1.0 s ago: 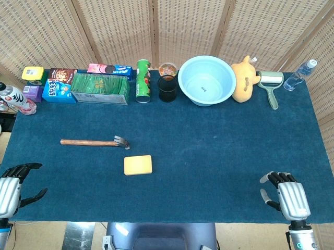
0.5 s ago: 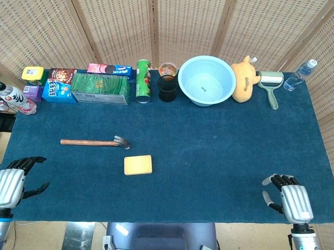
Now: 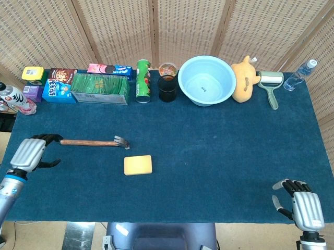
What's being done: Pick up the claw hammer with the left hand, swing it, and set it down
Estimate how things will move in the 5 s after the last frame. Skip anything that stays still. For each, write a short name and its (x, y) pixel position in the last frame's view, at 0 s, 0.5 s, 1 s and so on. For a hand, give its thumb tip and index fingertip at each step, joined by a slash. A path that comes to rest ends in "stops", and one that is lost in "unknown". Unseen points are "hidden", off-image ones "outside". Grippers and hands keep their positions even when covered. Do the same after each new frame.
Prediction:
claw hammer with wooden handle: (95, 143) (95, 143) (95, 143) (95, 142) (96, 140) (99, 140) (100, 138) (98, 148) (100, 156) (100, 149) (100, 155)
left robot hand: (61, 160)/(63, 139) (81, 154)/(86, 135) (94, 150)/(100, 134) (96, 148)/(102, 135) (96, 146)/(102, 136) (100, 146)/(105, 137) (101, 143)/(108, 134) (99, 154)/(109, 145) (102, 160)/(111, 152) (102, 154)/(111, 145) (103, 160)/(111, 152)
right robot hand: (273, 196)/(273, 188) (277, 196)/(277, 188) (281, 197)/(281, 189) (283, 197)/(284, 190) (283, 197)/(284, 189) (282, 197)/(283, 189) (284, 198)/(285, 191) (283, 198)/(284, 191) (286, 200)/(287, 192) stops

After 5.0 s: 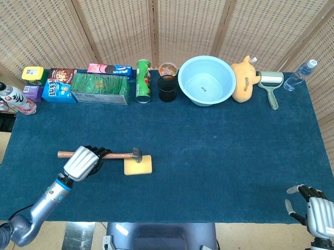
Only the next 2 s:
claw hammer with wooden handle: (100, 155) (95, 153) (79, 143) (79, 144) (82, 155)
left robot hand: (103, 160)/(111, 152) (97, 158)/(105, 149) (81, 148)/(88, 139) (84, 150)/(91, 136) (85, 162)/(88, 132)
right robot hand: (287, 200)/(287, 192) (286, 200)/(287, 192) (284, 199)/(284, 191) (285, 199)/(285, 191) (280, 197)/(280, 189)

